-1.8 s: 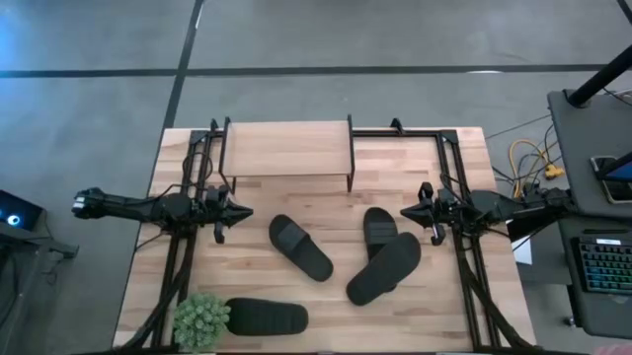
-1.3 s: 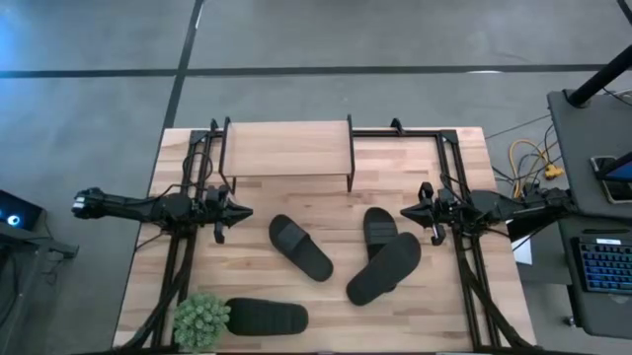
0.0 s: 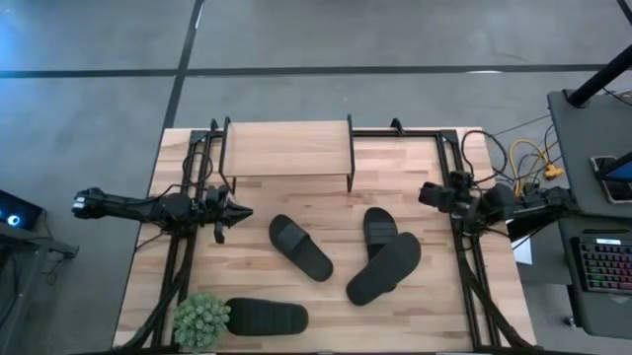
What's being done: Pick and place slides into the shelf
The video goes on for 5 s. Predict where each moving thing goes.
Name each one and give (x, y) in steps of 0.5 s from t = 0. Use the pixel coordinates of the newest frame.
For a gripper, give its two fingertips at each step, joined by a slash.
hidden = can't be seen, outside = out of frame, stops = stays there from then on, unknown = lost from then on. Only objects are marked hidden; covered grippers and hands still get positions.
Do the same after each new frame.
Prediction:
black slide sandal: (384, 268) (384, 268) (384, 268) (384, 268) (379, 265) (367, 258) (325, 255) (331, 256) stops
black slide sandal: (381, 248) (381, 248) (381, 248) (381, 248) (378, 246) (369, 240) (330, 238) stops
robot's right gripper: (420, 189)/(420, 189) (385, 196)/(385, 196) (398, 238)/(398, 238) (422, 269)/(422, 269) (417, 273)/(417, 273) (394, 253)/(394, 253) (342, 234)/(342, 234) (351, 228)/(351, 228) (364, 232)/(364, 232) (359, 234)/(359, 234) (359, 234)/(359, 234)

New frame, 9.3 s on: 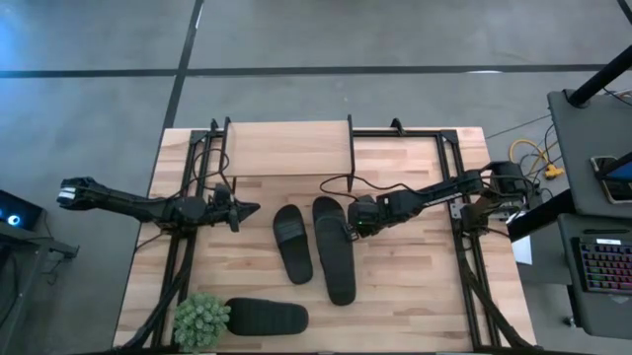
black slide sandal: (338, 260) (338, 260) (338, 260) (338, 260) (338, 260) (338, 260) (348, 260) (374, 262) (388, 262) stops
robot's left gripper: (260, 206)/(260, 206) (260, 205)/(260, 205) (261, 213)/(261, 213) (262, 219)/(262, 219) (261, 229)/(261, 229) (261, 230)/(261, 230) (262, 231)/(262, 231) (264, 234)/(264, 234) (264, 231)/(264, 231) stops
robot's right gripper: (357, 231)/(357, 231) (358, 236)/(358, 236) (350, 243)/(350, 243) (308, 240)/(308, 240) (301, 239)/(301, 239) (313, 238)/(313, 238) (333, 248)/(333, 248) (349, 264)/(349, 264) (357, 277)/(357, 277) (381, 313)/(381, 313) (351, 340)/(355, 337)

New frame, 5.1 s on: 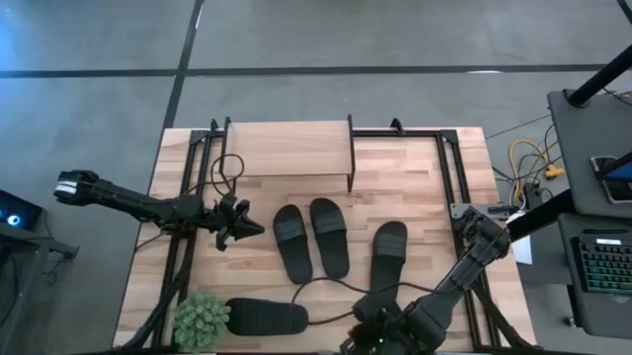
black slide sandal: (388, 262) (388, 262) (388, 262) (388, 262) (387, 261) (384, 257) (381, 252) (365, 252) (335, 218) (304, 175) (287, 150)
robot's left gripper: (262, 229)/(262, 229) (262, 227)/(262, 227) (261, 226)/(261, 226) (264, 227)/(264, 227) (268, 230)/(268, 230) (269, 231)/(269, 231) (269, 231)/(269, 231) (269, 231)/(269, 231) (255, 212)/(255, 212) (252, 198)/(252, 198) (227, 178)/(227, 178)
robot's right gripper: (348, 331)/(352, 328) (330, 260)/(332, 259) (350, 229)/(350, 229) (386, 253)/(388, 247) (395, 266)/(401, 252) (397, 252)/(403, 240) (387, 239)/(391, 230) (381, 233)/(381, 233) (339, 199)/(339, 199) (307, 142)/(307, 142) (295, 126)/(295, 126)

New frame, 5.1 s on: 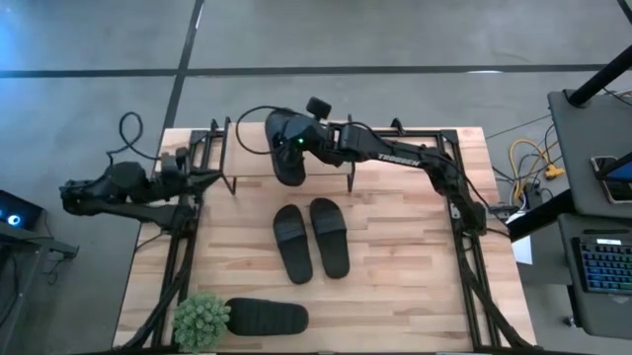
robot's right gripper: (293, 123)/(293, 123) (288, 129)/(288, 129) (285, 129)/(288, 124) (286, 121)/(293, 112) (293, 130)/(298, 120) (293, 129)/(299, 119) (311, 140)/(317, 131) (319, 136)/(319, 136) (303, 136)/(303, 136) (310, 147)/(310, 147) (301, 178)/(301, 178)

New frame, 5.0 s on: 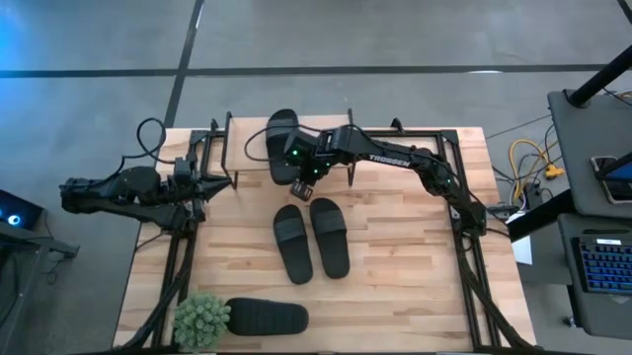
robot's left gripper: (233, 181)/(233, 181) (233, 181)/(233, 181) (233, 181)/(233, 181) (233, 181)/(233, 181) (233, 181)/(233, 181) (233, 181)/(233, 181) (233, 181)/(233, 181) (233, 183)/(233, 183) (237, 202)/(237, 202) (238, 220)/(238, 220) (240, 225)/(240, 225)
robot's right gripper: (301, 179)/(301, 179) (298, 179)/(298, 179) (292, 176)/(292, 176) (300, 173)/(300, 173) (285, 195)/(285, 195) (281, 183)/(281, 183) (281, 177)/(281, 177) (301, 203)/(301, 203) (312, 227)/(312, 227) (277, 231)/(277, 231) (295, 234)/(295, 234)

